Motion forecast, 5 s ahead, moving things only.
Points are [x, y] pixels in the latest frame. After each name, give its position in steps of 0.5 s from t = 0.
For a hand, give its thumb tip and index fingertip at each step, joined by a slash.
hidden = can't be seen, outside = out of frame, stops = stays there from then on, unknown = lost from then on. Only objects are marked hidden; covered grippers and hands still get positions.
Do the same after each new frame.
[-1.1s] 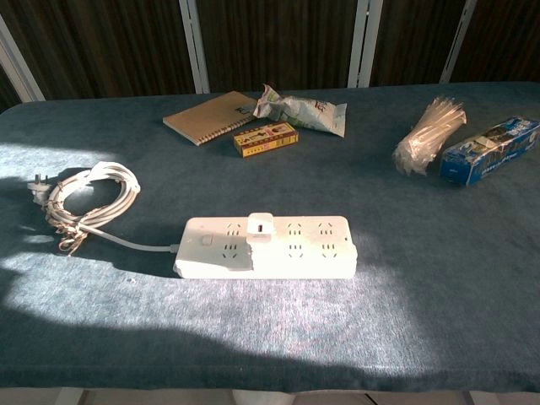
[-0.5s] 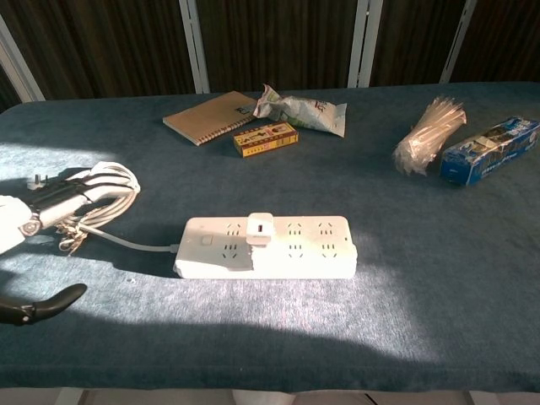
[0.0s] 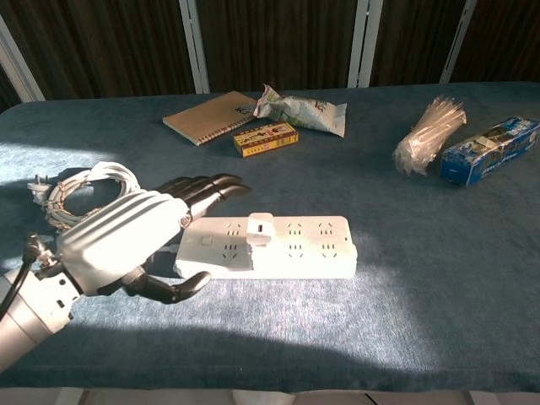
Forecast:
white USB charger: [260, 230] [260, 230] [260, 230] [261, 226] [264, 226] [268, 227] [269, 227] [269, 223] [243, 209] [120, 208] [62, 230]
left robot hand: [208, 275]/[250, 189] [244, 285]/[285, 206] [261, 279]/[299, 205] [266, 271]/[298, 195] [270, 270]/[293, 223] [272, 272]/[293, 230] [274, 269]/[294, 229] [275, 260]/[294, 219] [251, 238]/[269, 196] [130, 234]/[149, 196] [70, 256]/[87, 207]
right robot hand: outside outside outside outside outside [460, 195]/[392, 162] [404, 233]/[339, 209] [382, 260]/[318, 238] [401, 242]/[337, 213] [494, 141]/[429, 77] [538, 100]/[505, 37]

